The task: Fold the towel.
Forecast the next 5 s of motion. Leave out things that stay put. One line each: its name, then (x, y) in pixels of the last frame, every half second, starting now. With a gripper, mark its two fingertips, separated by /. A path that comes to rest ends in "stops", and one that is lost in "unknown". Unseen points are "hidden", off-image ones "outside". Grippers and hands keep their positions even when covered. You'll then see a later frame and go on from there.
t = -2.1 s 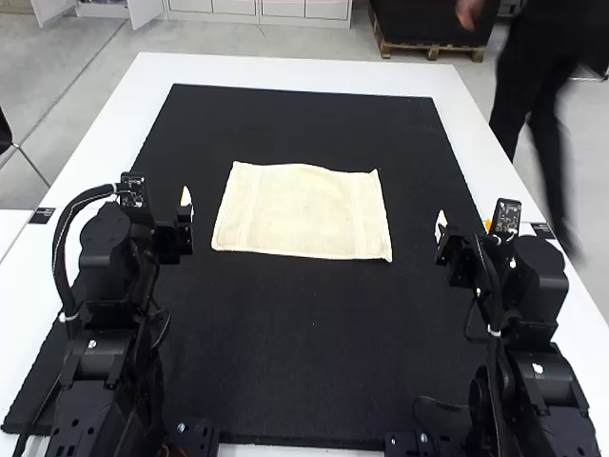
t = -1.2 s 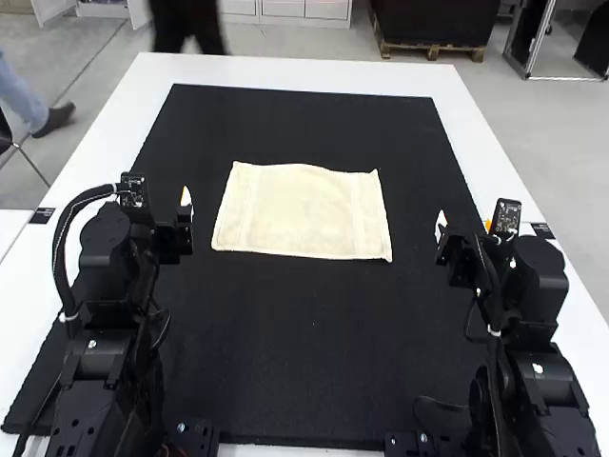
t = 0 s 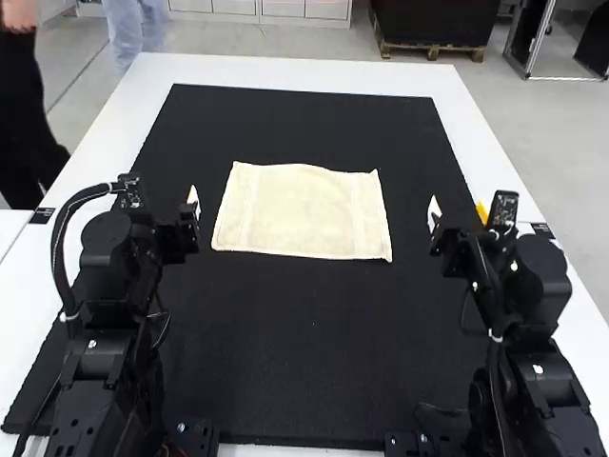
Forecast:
robot's left gripper: (146, 199)/(192, 191) (153, 186)/(201, 187) (149, 161)/(198, 161) (155, 121)/(204, 121) (171, 105)/(217, 105) (189, 91)/(231, 90) (207, 100)/(246, 97) (209, 106)/(248, 102) (207, 105)/(244, 101) (209, 107)/(246, 102) (206, 112)/(243, 106)
robot's right gripper: (435, 199)/(481, 198) (445, 181)/(494, 181) (444, 170)/(492, 171) (441, 132)/(488, 134) (425, 118)/(467, 122) (410, 105)/(448, 110) (393, 117)/(427, 122) (385, 120)/(417, 127) (375, 128)/(404, 135) (367, 131)/(394, 140) (362, 148)/(388, 159)

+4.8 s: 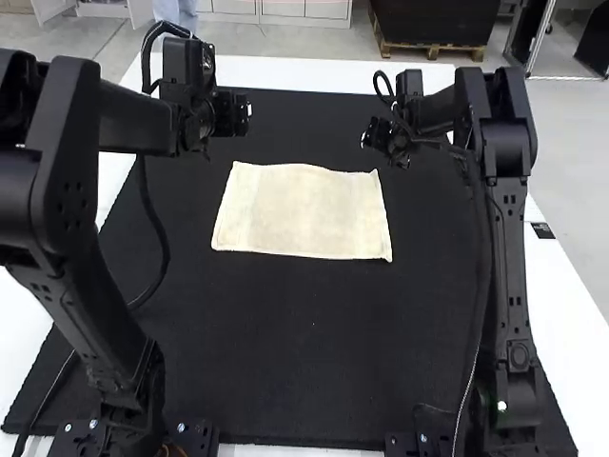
robot's left gripper: (208, 108)/(246, 103) (207, 113)/(244, 107) (207, 113)/(244, 107) (206, 113)/(242, 108) (199, 135)/(233, 124) (203, 157)/(233, 143) (207, 156)/(236, 142) (214, 171)/(241, 157) (229, 169)/(255, 157) (229, 170)/(254, 158) (229, 170)/(241, 165)
robot's right gripper: (363, 139)/(390, 149) (362, 151)/(388, 162) (358, 159)/(383, 170) (364, 168)/(376, 173) (371, 174)/(371, 174) stops

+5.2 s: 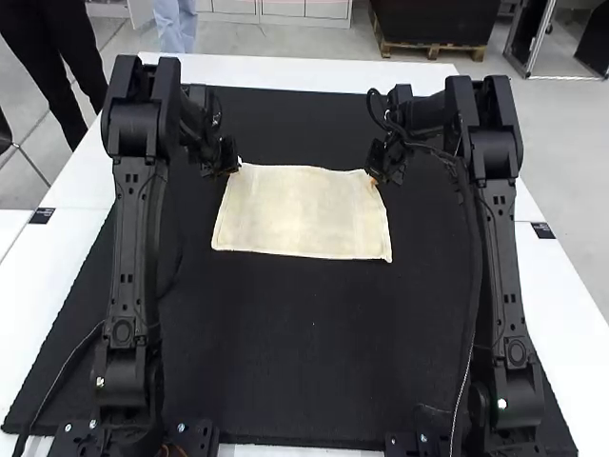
robot's left gripper: (229, 170)/(239, 165) (228, 170)/(239, 165) (232, 171)/(235, 170) (236, 171)/(236, 171) (244, 175)/(244, 175) (243, 149)/(243, 149) (243, 156)/(243, 156) (242, 151)/(242, 151) (241, 147)/(241, 147) (239, 142)/(239, 142) (229, 136)/(229, 136)
robot's right gripper: (370, 176)/(370, 176) (370, 176)/(370, 176) (369, 176)/(369, 176) (368, 177)/(368, 177) (368, 177)/(368, 177) (365, 179)/(365, 179) (362, 178)/(362, 178) (370, 168)/(370, 168) (382, 163)/(382, 163) (386, 155)/(386, 155) (389, 160)/(389, 160)

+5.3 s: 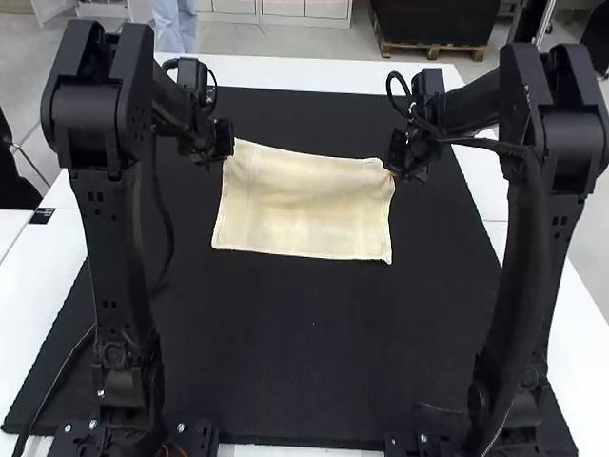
cream towel: (304, 203) (303, 207) (303, 213) (303, 212) (302, 217) (302, 221) (301, 223) stops
robot's left gripper: (229, 148)/(229, 148) (228, 148)/(228, 148) (226, 167)/(226, 167) (226, 170)/(226, 170) (225, 172)/(225, 172) (224, 178)/(224, 178) (224, 182)/(224, 182) (225, 182)/(225, 182) (228, 180)/(228, 180) (229, 195)/(229, 195) (227, 196)/(227, 196)
robot's right gripper: (390, 164)/(390, 164) (384, 173)/(384, 173) (386, 183)/(386, 183) (390, 186)/(390, 186) (390, 189)/(390, 189) (388, 199)/(388, 199) (390, 211)/(391, 211) (392, 210)/(392, 211) (393, 215)/(393, 215) stops

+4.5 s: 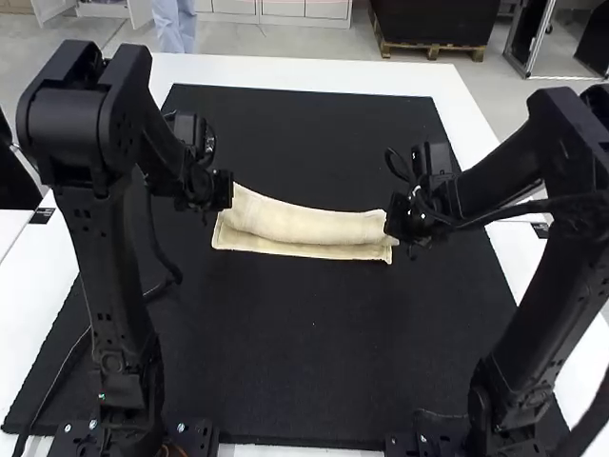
robot's left gripper: (229, 195)/(229, 195) (227, 196)/(227, 196) (224, 204)/(224, 204) (224, 207)/(224, 207) (214, 209)/(225, 206) (202, 214)/(234, 206) (201, 217)/(234, 208) (201, 175)/(235, 168) (199, 140)/(236, 133) (202, 128)/(242, 122) (188, 121)/(231, 112)
robot's right gripper: (394, 217)/(394, 217) (394, 219)/(394, 219) (392, 223)/(392, 223) (391, 229)/(391, 229) (391, 229)/(391, 229) (391, 229)/(392, 229) (382, 226)/(403, 232) (377, 209)/(407, 218) (382, 194)/(412, 208) (389, 194)/(414, 214) (385, 201)/(409, 222)

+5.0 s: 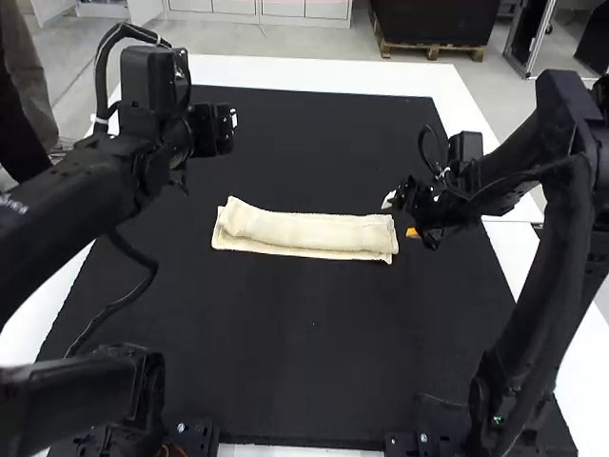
cream towel: (304, 233) (304, 233) (304, 233) (304, 233) (304, 233) (300, 233) (301, 233) (311, 232) (320, 230) (327, 228) (326, 227)
robot's left gripper: (188, 121)/(231, 112) (184, 118)/(227, 108) (183, 117)/(226, 107) (183, 118)/(227, 107) (183, 118)/(227, 107) (183, 117)/(227, 107) (183, 117)/(227, 107) (174, 105)/(220, 93) (169, 100)/(216, 88) (166, 95)/(213, 82) (160, 90)/(208, 76)
robot's right gripper: (385, 201)/(409, 222) (384, 209)/(407, 230) (379, 211)/(402, 231) (376, 213)/(399, 233) (371, 212)/(394, 232) (369, 225)/(380, 234) (375, 231)/(375, 231) (389, 229)/(389, 229) (400, 227)/(400, 227) (408, 221)/(408, 221) (399, 208)/(399, 208)

